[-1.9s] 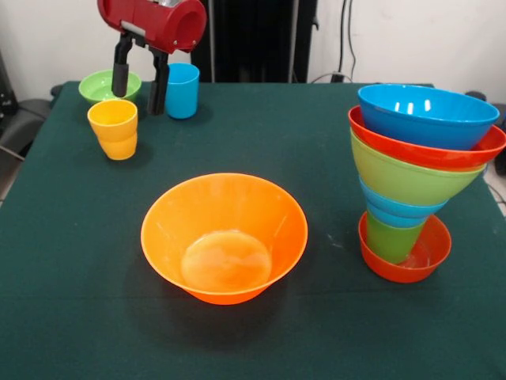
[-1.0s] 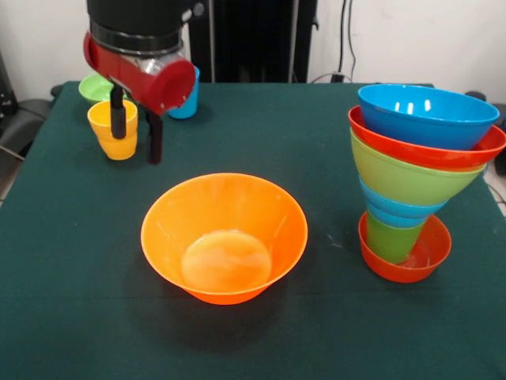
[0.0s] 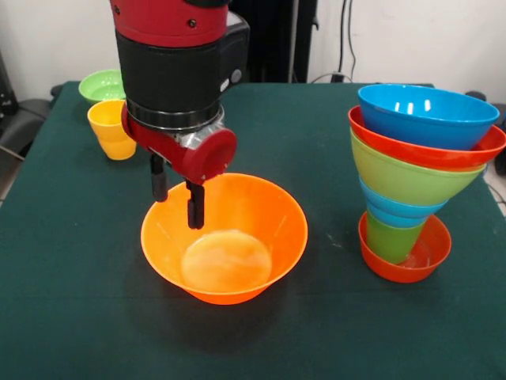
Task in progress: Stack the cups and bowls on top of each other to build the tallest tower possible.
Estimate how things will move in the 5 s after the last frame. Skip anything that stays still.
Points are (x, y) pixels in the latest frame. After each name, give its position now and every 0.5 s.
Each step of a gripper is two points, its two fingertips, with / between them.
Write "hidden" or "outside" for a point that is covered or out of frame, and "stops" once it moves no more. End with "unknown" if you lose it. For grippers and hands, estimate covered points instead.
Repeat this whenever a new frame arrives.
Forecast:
gripper: (190, 225)/(164, 205) (220, 262)/(192, 240) (259, 303)/(227, 280) (260, 334)/(229, 311) (233, 324)/(206, 300) (239, 304)/(212, 280) (249, 305)/(222, 282) (254, 315)/(228, 291) (255, 316)/(231, 293) (257, 310)/(234, 289) (264, 304)/(242, 283)

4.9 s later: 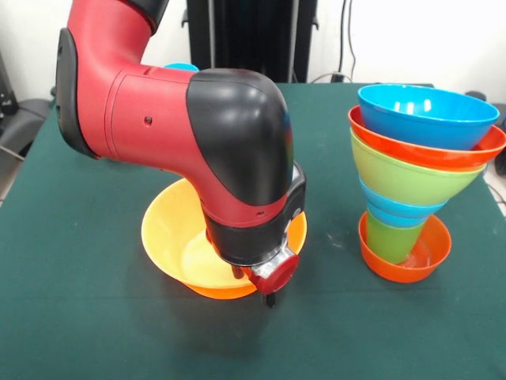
large orange bowl: (224, 234) (224, 234) (224, 234) (224, 234) (224, 234) (224, 236) (219, 239) (220, 241) (184, 234) (155, 211) (159, 162)
gripper: (264, 304)/(242, 283) (265, 307)/(243, 286) (261, 314)/(239, 293) (256, 314)/(234, 292) (262, 316)/(240, 294) (255, 319)/(233, 297) (238, 307)/(232, 301) (244, 309)/(239, 303) (230, 291)/(229, 290) (226, 249)/(226, 249) (218, 195)/(218, 195)

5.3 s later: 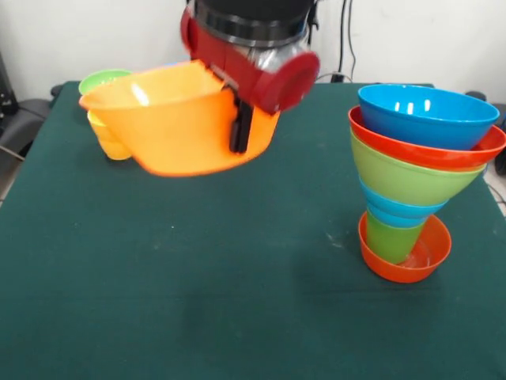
large orange bowl: (185, 118) (200, 58) (217, 0) (232, 2) (285, 25) (327, 59) (325, 55) (334, 39) (331, 43) (357, 48) (395, 57)
gripper: (226, 155)/(226, 155) (257, 77)/(257, 77) (265, 19)/(265, 19) (293, 14)/(293, 14) (348, 38)/(348, 38) (386, 74)/(386, 74) (390, 83)/(390, 83) (392, 70)/(392, 70) (386, 69)/(386, 69) (410, 77)/(410, 77) (454, 94)/(454, 94)

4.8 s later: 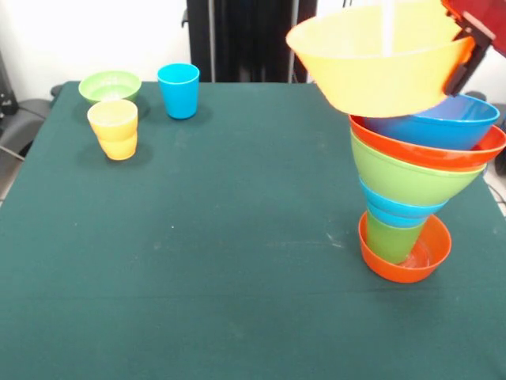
large orange bowl: (383, 58) (414, 56) (423, 53) (434, 49) (453, 45) (463, 36) (459, 40) (451, 45) (445, 56) (438, 74) (431, 82)
gripper: (442, 90)/(442, 90) (468, 93)/(468, 93) (478, 90)/(478, 90) (489, 86)/(489, 86) outside outside outside (501, 79)/(501, 79) (497, 80)/(497, 80) (489, 98)/(489, 98) (481, 105)/(481, 105)

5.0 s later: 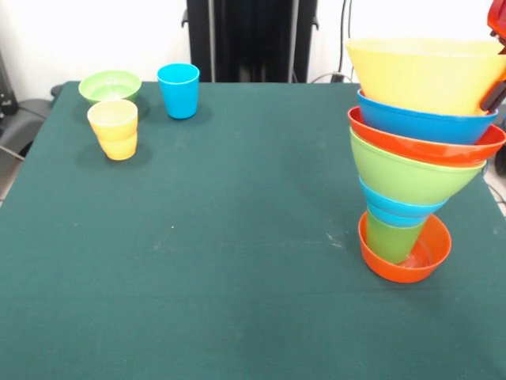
large orange bowl: (431, 82) (434, 88) (431, 80) (450, 81) (449, 82) (441, 82) (431, 83) (432, 84) stops
blue bowl: (426, 120) (428, 120) (425, 105) (439, 108) (438, 108) (431, 114) (425, 120) (426, 122) stops
shallow red bowl: (426, 138) (429, 138) (422, 125) (433, 125) (432, 126) (428, 132) (422, 137) (424, 139) stops
large light green bowl: (416, 167) (417, 166) (411, 154) (418, 154) (417, 154) (413, 160) (410, 164) (411, 166) stops
ridged blue cup: (401, 205) (402, 204) (398, 193) (401, 191) (400, 192) (397, 197) (394, 201) stops
gripper: (481, 105)/(481, 105) (481, 114)/(468, 103) (487, 122)/(457, 97) (485, 122)/(456, 97) (485, 124)/(455, 99) (474, 134)/(444, 110) (455, 132)/(425, 108) (450, 133)/(420, 109) (449, 132)/(420, 108) (450, 134)/(420, 110) (461, 127)/(430, 104)

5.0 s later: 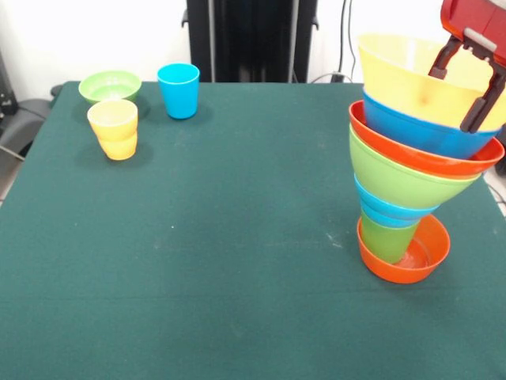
large orange bowl: (435, 85) (435, 85) (435, 85) (434, 85) (433, 83) (434, 82) (434, 82) (434, 81) (431, 79) (427, 78) (418, 78)
blue bowl: (429, 124) (429, 124) (429, 124) (428, 123) (427, 121) (428, 120) (428, 120) (427, 117) (425, 115) (421, 112) (412, 111)
shallow red bowl: (426, 141) (426, 141) (426, 141) (425, 140) (424, 138) (424, 137) (425, 137) (424, 135) (422, 133) (419, 131) (412, 129)
large light green bowl: (412, 168) (412, 168) (412, 168) (411, 167) (411, 165) (412, 164) (412, 164) (412, 162) (410, 161) (408, 159) (403, 159)
gripper: (461, 126)/(430, 103) (472, 117)/(439, 95) (472, 118)/(439, 95) (469, 117)/(437, 95) (459, 112)/(429, 89) (460, 99)/(429, 75) (461, 98)/(430, 74) (459, 95)/(429, 72) (456, 89)/(427, 65) (451, 87)/(424, 63) (445, 89)/(418, 65)

